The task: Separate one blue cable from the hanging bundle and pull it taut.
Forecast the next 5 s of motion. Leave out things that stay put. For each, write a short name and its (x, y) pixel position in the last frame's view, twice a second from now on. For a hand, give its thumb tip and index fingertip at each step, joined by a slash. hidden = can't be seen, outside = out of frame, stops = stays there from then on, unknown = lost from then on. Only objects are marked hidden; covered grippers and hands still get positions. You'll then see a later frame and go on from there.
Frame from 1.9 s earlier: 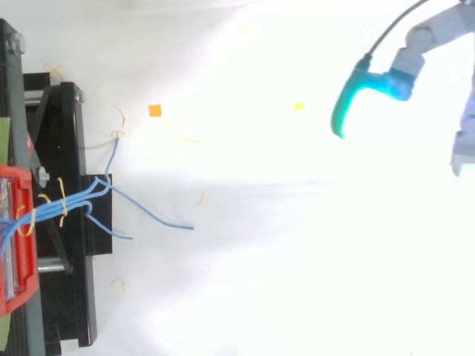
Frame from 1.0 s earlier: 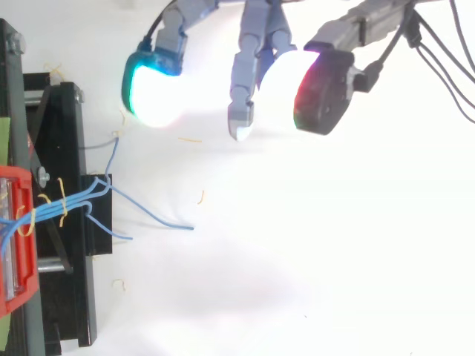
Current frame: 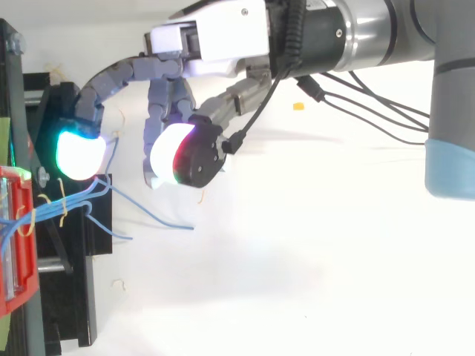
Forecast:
blue cable: (88, 193) (88, 193) (89, 197) (92, 199) (96, 194) (99, 183) (100, 169) (98, 156) (94, 148) (91, 143) (91, 145)
blue cable: (73, 200) (73, 200) (75, 204) (80, 206) (85, 201) (90, 193) (93, 184) (91, 170) (89, 162) (85, 159) (85, 160)
blue cable: (68, 208) (68, 208) (73, 211) (77, 212) (82, 207) (91, 196) (101, 182) (96, 170) (92, 163) (88, 160) (86, 167)
yellow twist tie: (64, 202) (64, 202) (66, 206) (69, 207) (74, 202) (77, 193) (79, 185) (75, 175) (73, 170) stops
yellow twist tie: (27, 222) (27, 222) (27, 223) (27, 224) (26, 223) (24, 220) (21, 217) (20, 212) (19, 209) stops
robot hand: (166, 176)/(79, 177) (149, 202)/(66, 203) (141, 223)/(65, 225) (140, 230)/(71, 237) (142, 222)/(77, 236) (132, 185)/(91, 228) (114, 133)/(111, 217) (123, 146)/(109, 200) (121, 151)/(109, 188) (112, 150)/(111, 181) (111, 166)/(111, 184)

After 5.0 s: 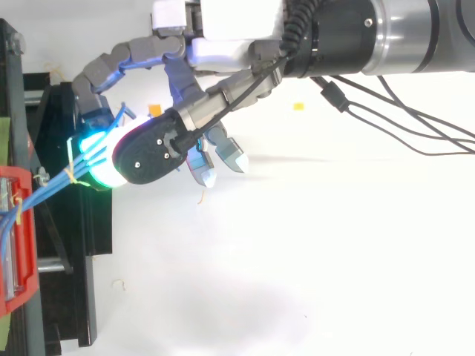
blue cable: (91, 145) (83, 132) (82, 130) (95, 136) (112, 140) (114, 144) (110, 133) (107, 126) (108, 128) stops
blue cable: (85, 160) (79, 150) (78, 148) (89, 150) (103, 153) (105, 154) (104, 147) (103, 140) (103, 142) stops
blue cable: (86, 167) (80, 154) (79, 152) (87, 156) (98, 159) (99, 162) (96, 156) (94, 150) (93, 152) stops
yellow twist tie: (72, 170) (66, 154) (66, 153) (82, 151) (102, 149) (106, 150) (103, 141) (102, 134) (103, 136) stops
yellow twist tie: (18, 208) (22, 201) (23, 198) (37, 190) (53, 185) (54, 187) (52, 184) (53, 179) stops
robot hand: (111, 166)/(111, 184) (102, 153)/(101, 161) (101, 154)/(97, 156) (118, 159)/(115, 155) (145, 165)/(140, 159) (155, 174)/(147, 162) (136, 147)/(139, 149) (136, 143)/(135, 134) (145, 154)/(137, 131) (132, 126)/(138, 131) (135, 138)/(138, 132)

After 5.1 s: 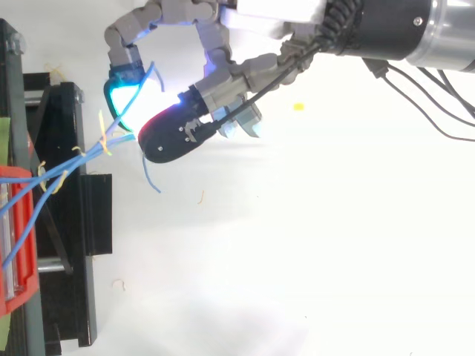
blue cable: (108, 131) (111, 129) (107, 123) (107, 119) (110, 118) (113, 121) (116, 122) (115, 121) (114, 111) (113, 107) (116, 103)
blue cable: (104, 145) (105, 145) (102, 141) (99, 136) (99, 140) (101, 155) (102, 168) stops
blue cable: (93, 155) (95, 154) (91, 151) (85, 151) (79, 157) (77, 170) (76, 180) stops
yellow twist tie: (104, 139) (103, 139) (100, 133) (99, 129) (101, 129) (106, 135) (111, 139) (114, 138) (117, 123) (118, 118) (124, 113)
robot hand: (138, 145)/(138, 132) (168, 175)/(140, 128) (131, 92)/(136, 120) (124, 83)/(137, 113) (136, 111)/(143, 111) (146, 118)/(152, 113) (154, 123)/(159, 114) (151, 112)/(161, 112) (163, 112)/(167, 96) (171, 117)/(167, 90) (180, 108)/(175, 77)

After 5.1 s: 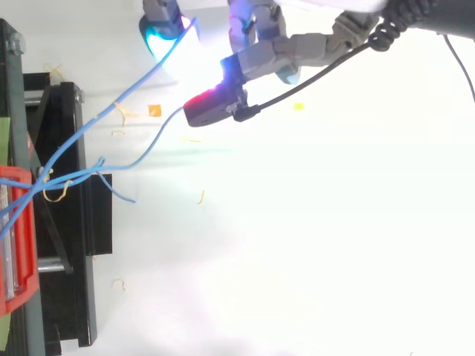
blue cable: (117, 102) (132, 88) (152, 102) (162, 119) (173, 143) (189, 173) (189, 174) (190, 181) (191, 189) (193, 192) (193, 197)
blue cable: (104, 168) (95, 173) stops
yellow twist tie: (125, 111) (139, 100) (147, 120) (151, 137) (159, 156) (188, 184) (188, 186) (188, 194) (194, 199) (194, 202) (190, 209)
robot hand: (183, 106)/(177, 73) (233, 73)/(224, 31) (263, 64)/(261, 31) (275, 101)/(269, 68) (289, 150)/(277, 111) (307, 161)/(298, 124) (311, 163)/(301, 127) (316, 180)/(304, 145) (325, 184)/(313, 154) (328, 193)/(315, 162) (329, 204)/(313, 173)

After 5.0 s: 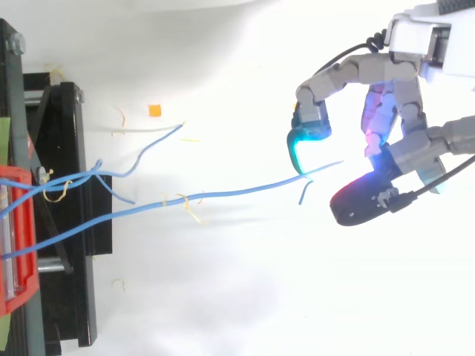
blue cable: (193, 197) (193, 198) (193, 199) (191, 199) (190, 200) (182, 208) (176, 213) stops
yellow twist tie: (190, 209) (190, 209) (191, 208) (190, 205) (186, 205) (171, 211) (162, 216) stops
robot hand: (329, 204)/(313, 173) (326, 201)/(314, 173) (324, 199)/(315, 174) (323, 197)/(315, 174) (321, 198)/(312, 173) (314, 199)/(301, 173) (310, 200)/(294, 173) stops

